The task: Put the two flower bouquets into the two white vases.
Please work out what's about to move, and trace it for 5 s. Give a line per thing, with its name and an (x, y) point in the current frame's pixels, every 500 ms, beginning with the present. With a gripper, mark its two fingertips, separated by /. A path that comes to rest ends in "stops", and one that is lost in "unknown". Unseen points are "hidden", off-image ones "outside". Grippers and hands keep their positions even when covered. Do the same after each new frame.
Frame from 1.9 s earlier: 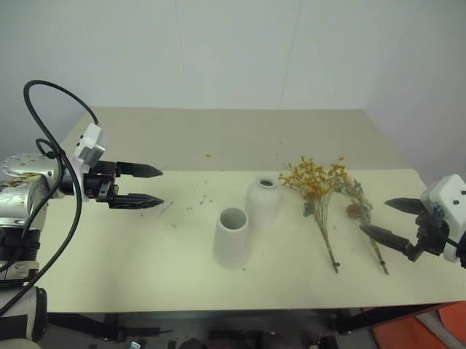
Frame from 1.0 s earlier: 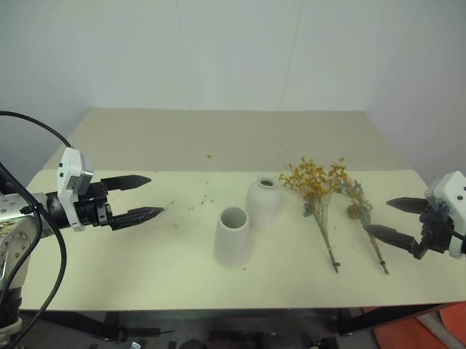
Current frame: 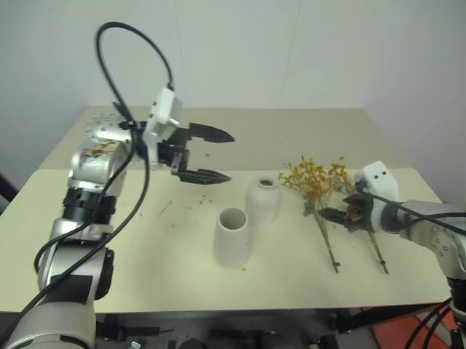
yellow flower bouquet: (317, 200) (317, 200) (315, 195) (339, 133) (357, 66) (335, 60) (315, 79) (304, 108) (291, 142) (283, 146) (288, 147)
left gripper: (234, 140)/(232, 179) (247, 155)/(239, 193) (242, 157)/(235, 195) (233, 157)/(228, 194) (225, 156)/(223, 193) (216, 158)/(216, 194) (212, 158)/(214, 193) (211, 158)/(214, 193) (211, 158)/(214, 193) (212, 159)/(215, 194) (224, 164)/(224, 201)
right gripper: (342, 200)/(318, 212) (332, 214)/(314, 218) (325, 211)/(317, 213) (333, 161)/(330, 163) (333, 108)/(329, 109) (301, 106)/(297, 107) (280, 124)/(275, 127) (281, 140)/(263, 145) (285, 150)/(253, 169) (301, 157)/(276, 182) (351, 183)/(325, 202)

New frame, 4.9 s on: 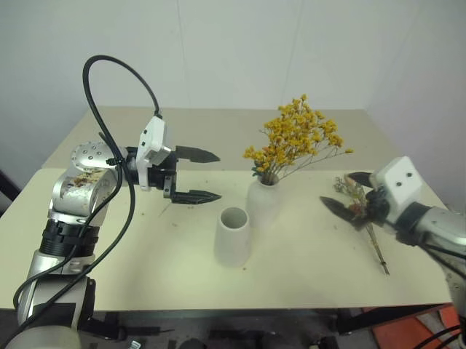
mixed bouquet with pine cone: (361, 214) (361, 214) (361, 214) (364, 212) (406, 170) (397, 116) (321, 85) (260, 93) (242, 113) (233, 147) (220, 188)
left gripper: (220, 160)/(221, 196) (240, 180)/(234, 219) (250, 193)/(241, 235) (252, 195)/(243, 237) (240, 188)/(234, 228) (222, 180)/(219, 218) (203, 184)/(201, 222) (192, 192)/(191, 231) (190, 193)/(190, 231) (188, 191)/(188, 230) (186, 190)/(187, 228)
right gripper: (347, 175)/(320, 197) (366, 213)/(346, 221) (370, 224)/(357, 227) (369, 222)/(362, 225) (394, 190)/(389, 193) (365, 156)/(361, 160) (288, 135)/(284, 139) (238, 143)/(235, 146) (226, 165)/(224, 169) (237, 180)/(230, 194) (253, 191)/(241, 221)

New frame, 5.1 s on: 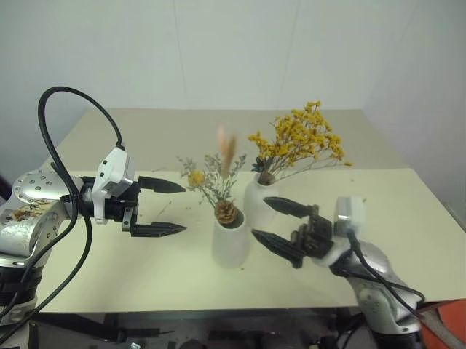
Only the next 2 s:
left gripper: (186, 190)/(186, 228) (163, 198)/(167, 234) (149, 195)/(156, 230) (155, 190)/(161, 225) (162, 185)/(166, 220)
right gripper: (263, 199)/(251, 230) (372, 199)/(360, 233) (406, 207)/(392, 238) (408, 217)/(394, 249) (410, 225)/(396, 259)

